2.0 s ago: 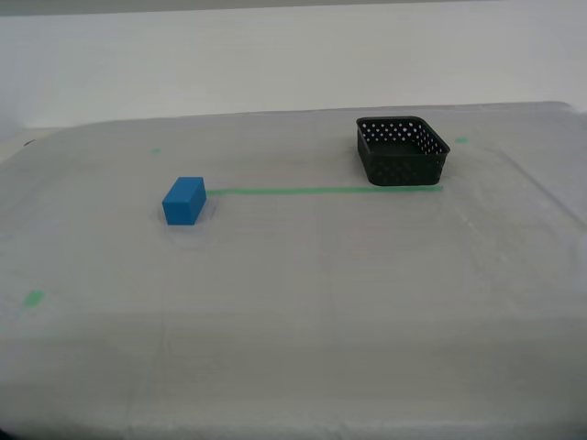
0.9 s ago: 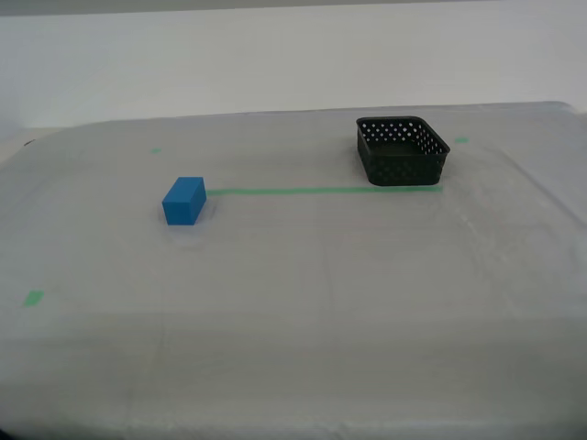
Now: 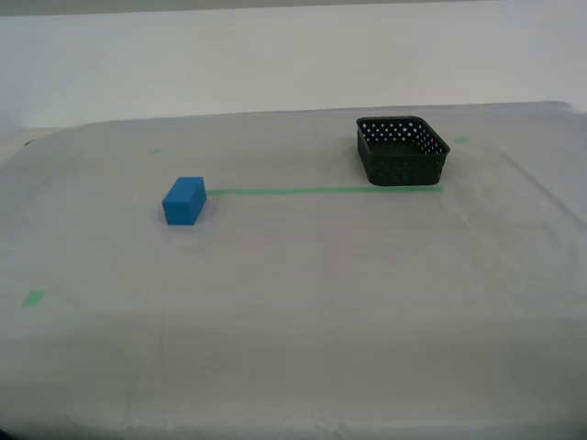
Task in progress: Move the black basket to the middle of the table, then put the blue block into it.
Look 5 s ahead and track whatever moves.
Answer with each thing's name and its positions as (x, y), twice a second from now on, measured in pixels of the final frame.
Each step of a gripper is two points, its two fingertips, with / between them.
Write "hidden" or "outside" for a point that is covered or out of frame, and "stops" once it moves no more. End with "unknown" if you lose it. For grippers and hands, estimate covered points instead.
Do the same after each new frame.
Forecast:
right gripper: outside outside outside outside outside outside (555, 6)/(559, 7) (511, 34)/(516, 35) (477, 57)/(482, 59) (478, 45)/(483, 46) (475, 44)/(487, 44)

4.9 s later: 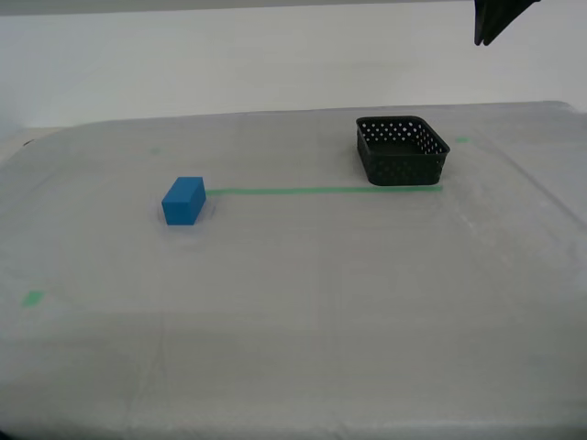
right gripper: (477, 44)/(486, 44) (463, 41)/(496, 41) (449, 37)/(503, 37) (448, 15)/(504, 16) (432, 52)/(484, 52) (422, 99)/(470, 98) (412, 136)/(457, 134) (408, 151)/(446, 151) (412, 152)/(440, 151) (417, 152)/(435, 152) (422, 152)/(429, 152)

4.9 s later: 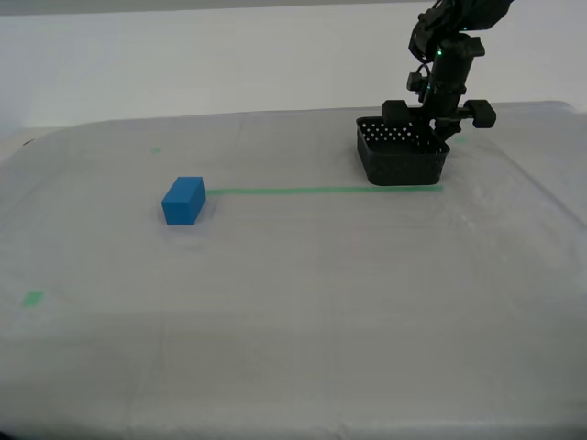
black perforated basket: (402, 151) (399, 150) (400, 106) (385, 93) (351, 113) (337, 136) (334, 155) (334, 166) (333, 175) (333, 185) (333, 187)
right gripper: (422, 152)/(429, 152) (424, 151)/(427, 151) (428, 102)/(433, 102) (418, 88)/(423, 89) (385, 106)/(390, 107) (371, 131)/(375, 132) (366, 152)/(370, 153) (366, 163)/(370, 164) (367, 166)/(374, 167) (366, 170)/(377, 171) (354, 169)/(387, 171)

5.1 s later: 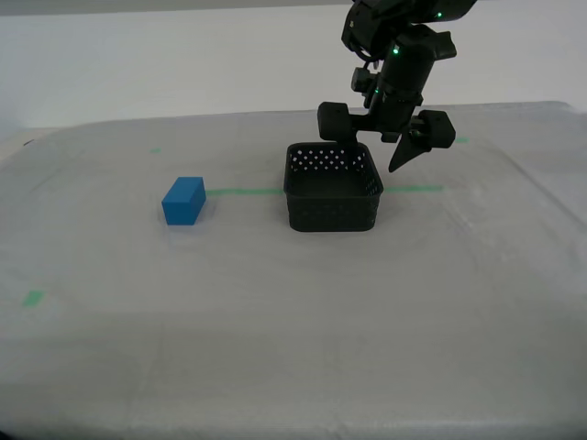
right gripper: (349, 169)/(391, 170) (341, 138)/(394, 141) (376, 105)/(430, 107) (442, 80)/(500, 79) (498, 81)/(560, 80) (519, 81)/(582, 80) stops

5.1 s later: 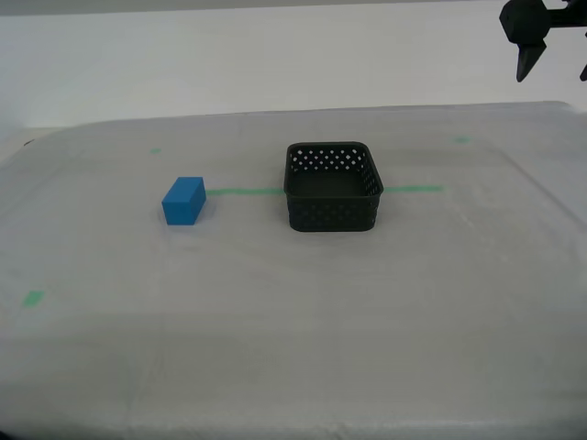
left gripper: outside (28, 15)/(33, 13) (83, 48)/(88, 47) (135, 72)/(141, 71) (145, 88)/(155, 87) (129, 91)/(159, 90) (113, 94)/(165, 93) (115, 92)/(178, 90) (121, 101)/(183, 99) (133, 130)/(192, 128) (152, 165)/(207, 164)

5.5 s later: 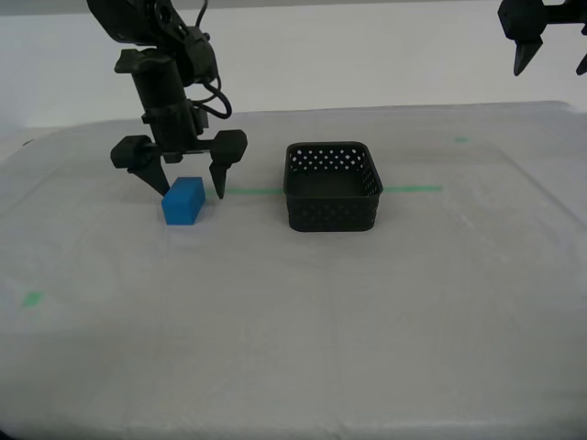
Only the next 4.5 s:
blue block: (184, 201) (184, 201) (184, 201) (186, 202) (187, 203) (189, 191) (192, 170) (237, 127) (281, 110) (309, 128)
left gripper: (170, 199)/(221, 198) (168, 200)/(219, 200) (167, 201)/(216, 201) (171, 201)/(208, 202) (174, 201)/(204, 203) (175, 189)/(205, 190) (177, 170)/(208, 168) (223, 128)/(256, 126) (266, 113)/(297, 110) (294, 131)/(325, 128)

